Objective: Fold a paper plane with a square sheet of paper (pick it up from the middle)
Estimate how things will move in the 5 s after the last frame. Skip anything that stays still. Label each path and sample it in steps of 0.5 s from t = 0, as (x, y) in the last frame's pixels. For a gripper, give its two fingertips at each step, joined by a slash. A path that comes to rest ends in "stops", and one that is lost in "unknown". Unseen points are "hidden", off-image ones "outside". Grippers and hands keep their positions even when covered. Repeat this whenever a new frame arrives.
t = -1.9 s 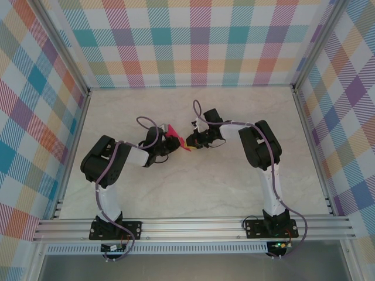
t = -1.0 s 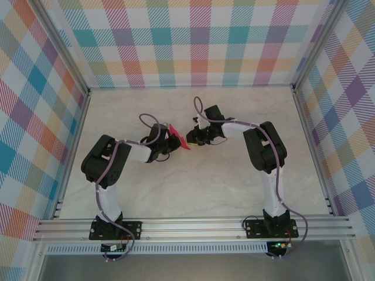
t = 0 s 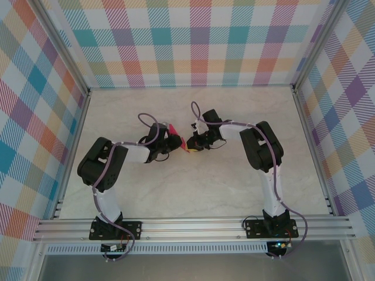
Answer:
robot's left gripper: (178, 142)/(181, 141) (179, 142)/(183, 141) (181, 144)/(183, 143) (182, 142)/(183, 142) (181, 143)/(182, 143) (181, 143)/(181, 143) (181, 143)/(181, 143) (181, 143)/(181, 143) (181, 143)/(181, 142) (176, 139)/(177, 139) (173, 135)/(173, 135)

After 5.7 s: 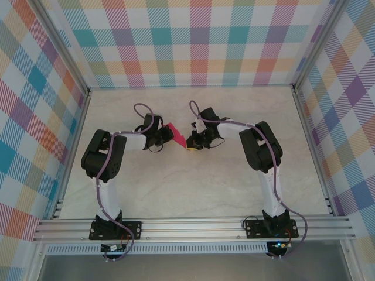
robot's left gripper: (171, 135)/(171, 135) (161, 131)/(162, 131) (156, 124)/(157, 123) (169, 127)/(171, 127) (165, 129)/(167, 128) (163, 130)/(165, 129) (159, 129)/(160, 128) (149, 126)/(152, 124) (149, 121)/(159, 116) (168, 130)/(183, 127) (165, 134)/(171, 133)
robot's right gripper: (187, 148)/(188, 148) (187, 148)/(188, 148) (187, 148)/(188, 148) (187, 148)/(188, 148) (187, 148)/(188, 148) (187, 148)/(188, 148) (187, 148)/(188, 148) (186, 147)/(187, 148) (190, 131)/(201, 132) (205, 136)/(221, 138) (207, 136)/(224, 138)

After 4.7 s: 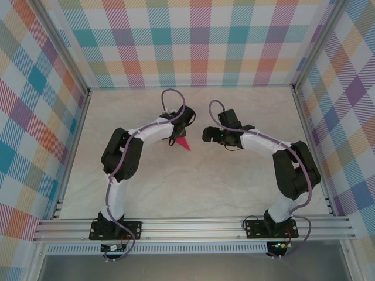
red paper plane: (175, 135) (175, 135) (175, 135) (180, 132) (187, 128) (190, 141) (189, 148) stops
robot's left gripper: (166, 133)/(178, 131) (165, 133)/(169, 132) (168, 131)/(178, 128) (171, 133)/(174, 132) (176, 125)/(176, 125) (183, 138)/(183, 138) (180, 148)/(180, 148) stops
robot's right gripper: (206, 136)/(223, 139) (207, 136)/(224, 138) (207, 135)/(225, 138) (207, 135)/(225, 138) (208, 136)/(226, 139) (206, 137)/(219, 140) (191, 156)/(201, 155) (188, 151)/(194, 151) (188, 156)/(197, 155) (186, 157)/(196, 156) (186, 161)/(195, 160)

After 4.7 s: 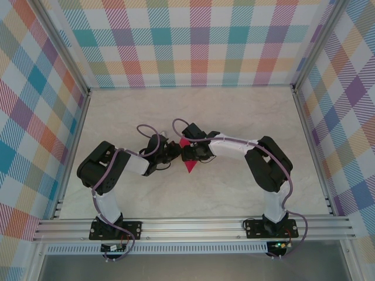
red paper plane: (189, 150) (189, 150) (189, 149) (192, 148) (202, 133) (206, 125) stops
robot's left gripper: (181, 148)/(182, 148) (181, 148)/(182, 148) (174, 147)/(179, 143) (164, 150)/(171, 145) (147, 153)/(160, 144) (135, 157)/(151, 148) (131, 155)/(148, 146) (113, 145)/(132, 135) (108, 145)/(128, 138) (118, 140)/(138, 138) (119, 140)/(138, 137)
robot's right gripper: (185, 157)/(196, 156) (187, 160)/(194, 160) (190, 154)/(194, 154) (192, 154)/(195, 154) (204, 138)/(205, 138) (206, 130)/(208, 130) (203, 128)/(211, 128) (229, 115)/(250, 118) (258, 136)/(279, 142) (251, 135)/(272, 136) (250, 134)/(270, 135)

